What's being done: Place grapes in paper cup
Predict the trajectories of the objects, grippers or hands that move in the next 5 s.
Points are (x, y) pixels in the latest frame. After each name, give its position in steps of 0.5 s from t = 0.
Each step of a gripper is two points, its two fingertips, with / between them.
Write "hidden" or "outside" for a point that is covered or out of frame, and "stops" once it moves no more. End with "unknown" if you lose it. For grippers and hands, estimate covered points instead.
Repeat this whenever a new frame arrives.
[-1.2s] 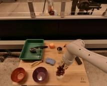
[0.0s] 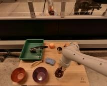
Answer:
robot's right gripper: (62, 68)/(61, 67) (62, 69)/(61, 68) (63, 70)/(60, 67) (66, 72)/(57, 63) (66, 71)/(56, 62) (67, 70)/(56, 60) stops

